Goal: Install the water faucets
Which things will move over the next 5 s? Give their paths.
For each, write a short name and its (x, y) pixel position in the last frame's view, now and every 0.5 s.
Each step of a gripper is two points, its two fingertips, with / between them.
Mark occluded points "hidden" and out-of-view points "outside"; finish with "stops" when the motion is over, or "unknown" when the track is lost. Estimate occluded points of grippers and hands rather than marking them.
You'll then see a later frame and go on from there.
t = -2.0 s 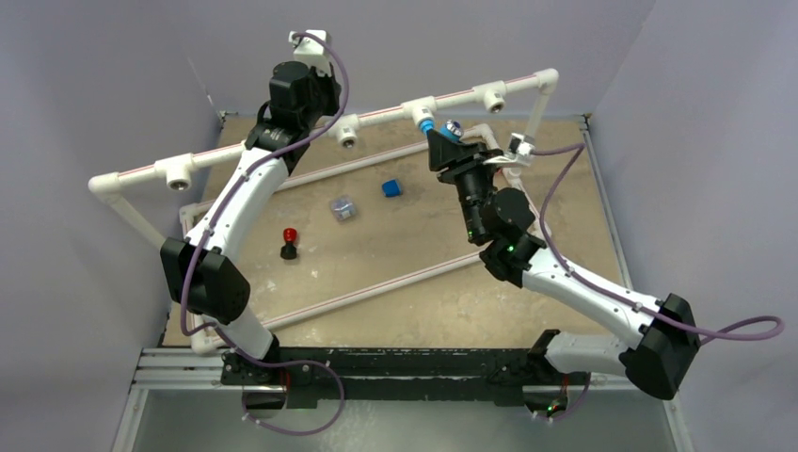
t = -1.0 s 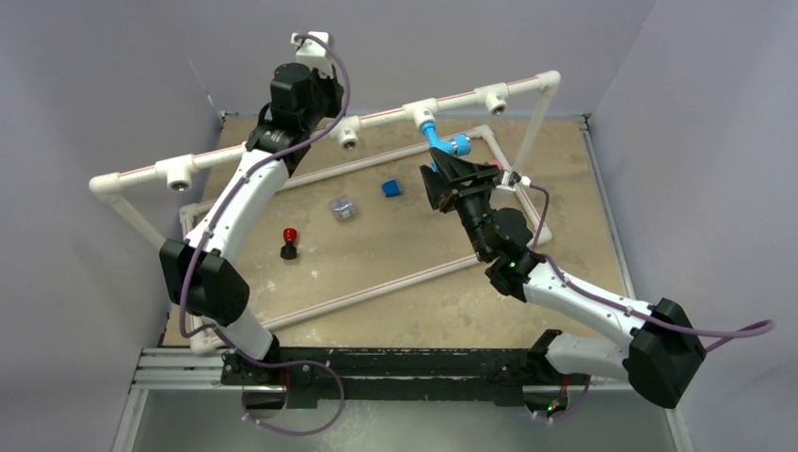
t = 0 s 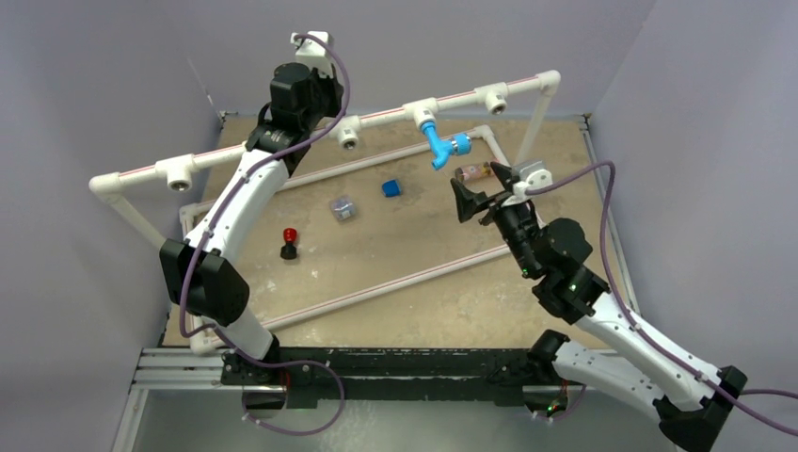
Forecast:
blue plastic faucet: (444, 145) (444, 145) (444, 144) (443, 146) (441, 145) (431, 148) stops
robot's right gripper: (453, 177)/(489, 162) (454, 170)/(477, 142) (431, 155)/(441, 133) (433, 142)/(436, 136) (427, 143)/(436, 138) (427, 144)/(432, 146) (431, 141)/(430, 148) (433, 145)/(434, 159) (450, 153)/(473, 157) (436, 151)/(463, 155) (423, 148)/(436, 157)

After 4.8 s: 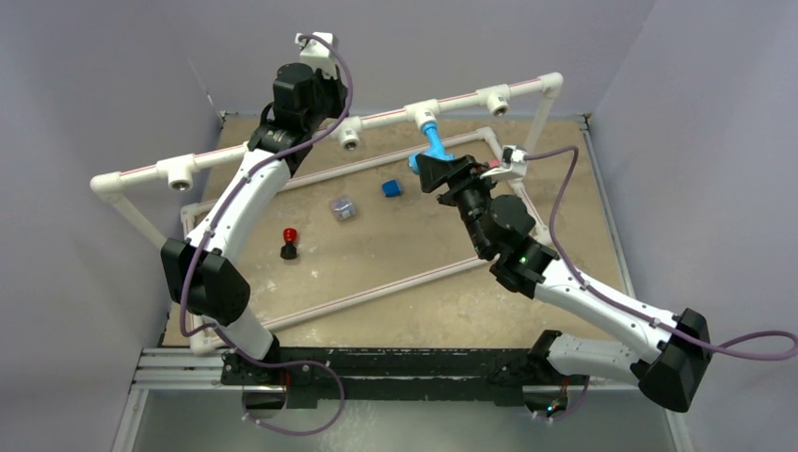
robot's left gripper: (345, 89)/(348, 89) (345, 89)/(348, 89) (346, 88)/(348, 89) (345, 87)/(347, 88) (344, 87)/(347, 87) (346, 88)/(348, 88) (345, 87)/(348, 88) (349, 83)/(351, 83) (341, 38)/(344, 38) (339, 50)/(341, 52) (349, 145)/(352, 146)
robot's right gripper: (421, 154)/(442, 161) (421, 148)/(429, 155) (425, 147)/(428, 154) (426, 143)/(422, 153) (429, 141)/(421, 153) (432, 144)/(430, 154) (449, 138)/(460, 150) (480, 170)/(506, 180) (471, 207)/(505, 218) (487, 206)/(524, 215) (517, 199)/(552, 212)

